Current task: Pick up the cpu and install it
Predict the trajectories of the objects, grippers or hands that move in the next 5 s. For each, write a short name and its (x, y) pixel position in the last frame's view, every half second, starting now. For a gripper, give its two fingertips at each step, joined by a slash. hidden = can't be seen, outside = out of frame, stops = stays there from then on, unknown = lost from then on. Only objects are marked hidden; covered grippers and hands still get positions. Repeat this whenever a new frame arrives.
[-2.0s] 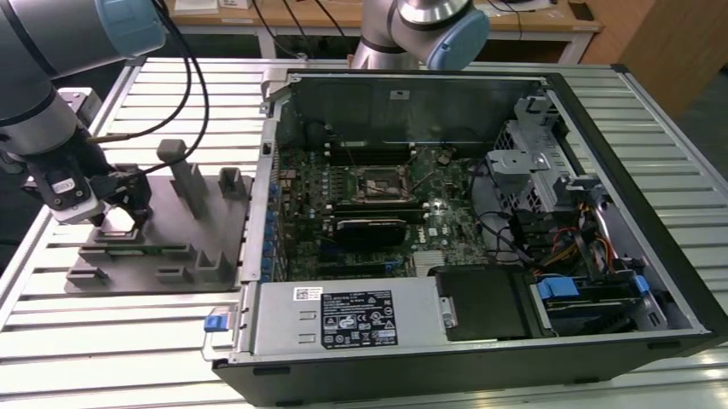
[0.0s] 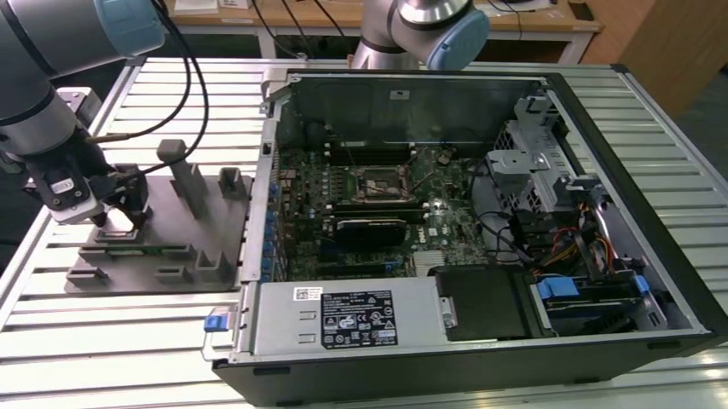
silver square CPU: (118, 222) (116, 219) (114, 217) (111, 215) (109, 212) (105, 207) (99, 200) (91, 190) (83, 178) (73, 167) (62, 155)
gripper: (140, 220)/(107, 221) (139, 221)/(108, 221) (139, 220)/(108, 221) (136, 217)/(105, 218) (133, 213)/(101, 213) (128, 206)/(96, 207) (123, 198)/(89, 199) (116, 190)/(82, 190) (109, 179)/(73, 179) (100, 167)/(63, 167) (92, 154)/(53, 154)

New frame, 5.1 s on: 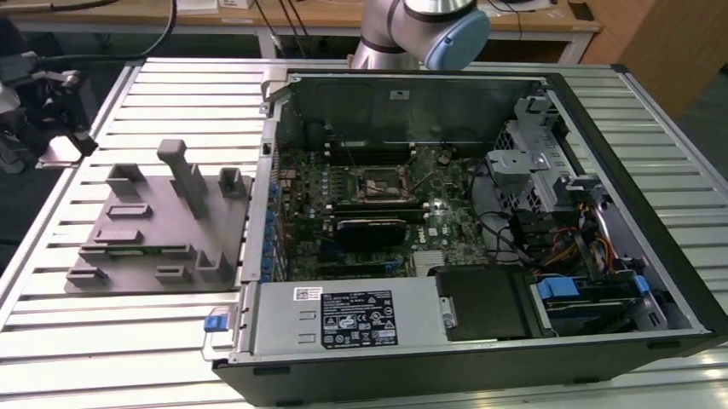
silver square CPU: (60, 152) (52, 142) (43, 131) (35, 120) (32, 113) (39, 112) (55, 112) (76, 112) (100, 111) (120, 111) (140, 110)
gripper: (90, 151)/(51, 151) (80, 136)/(39, 137) (71, 123)/(29, 123) (64, 112)/(21, 113) (64, 112)/(21, 112) (72, 112)/(29, 112) (87, 112)/(44, 112) (103, 111)/(60, 112) (131, 111)/(89, 111) (148, 110)/(107, 111) (167, 110)/(126, 110)

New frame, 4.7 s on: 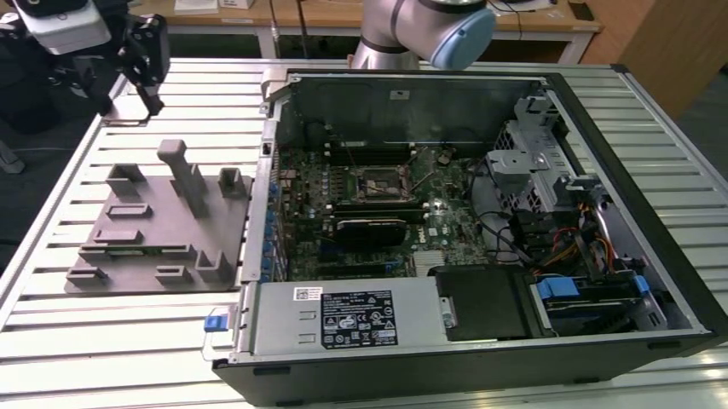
silver square CPU: (127, 110) (148, 109) (169, 109) (190, 108) (210, 107) (230, 107) (250, 107) (269, 106) (287, 105) (304, 105) (316, 104)
gripper: (156, 110)/(114, 111) (175, 110)/(134, 110) (195, 109)/(154, 110) (215, 109)/(174, 109) (235, 108)/(194, 109) (255, 108)/(215, 108) (274, 107)/(234, 108) (292, 107)/(253, 107) (310, 106)/(271, 106) (326, 106)/(287, 106) (339, 105)/(300, 105)

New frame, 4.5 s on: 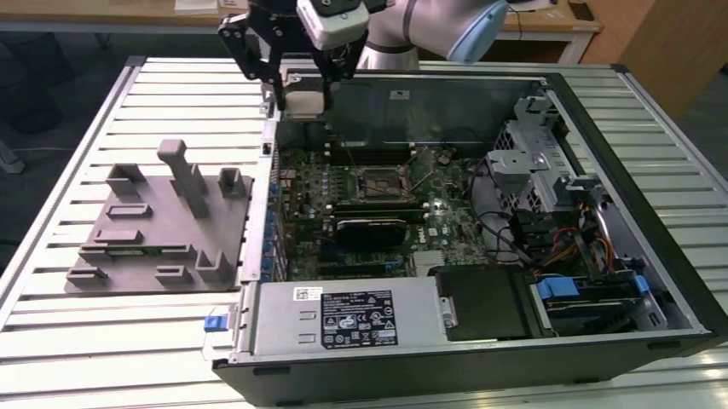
silver square CPU: (304, 105) (316, 104) (328, 104) (339, 104) (351, 103) (357, 106) (361, 111) (363, 117) (366, 122) (368, 127) (371, 132)
gripper: (326, 106)/(287, 106) (339, 105)/(300, 105) (352, 104)/(314, 105) (363, 104)/(325, 104) (372, 104)/(335, 105) (376, 108)/(339, 108) (379, 113)/(342, 113) (382, 119)/(346, 119) (384, 124)/(348, 124) (386, 129)/(351, 130) (388, 134)/(353, 134)

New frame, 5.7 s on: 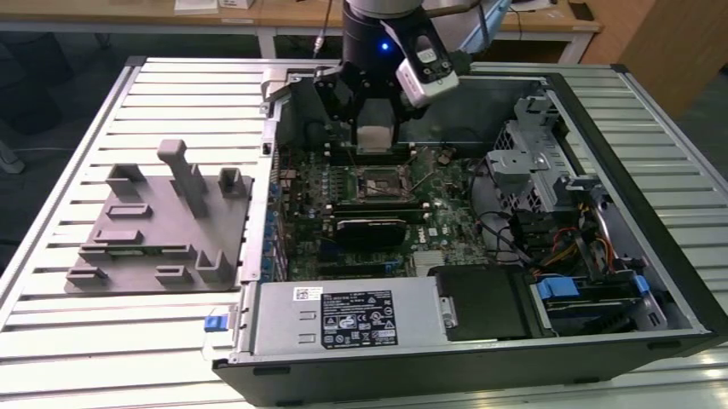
silver square CPU: (374, 139) (376, 144) (379, 148) (381, 153) (382, 156) (383, 159) (385, 162) stops
gripper: (391, 140)/(357, 141) (394, 145)/(360, 145) (395, 149)/(362, 150) (396, 154)/(364, 154) (397, 158)/(365, 158) (398, 161)/(367, 162) (399, 164)/(368, 164) stops

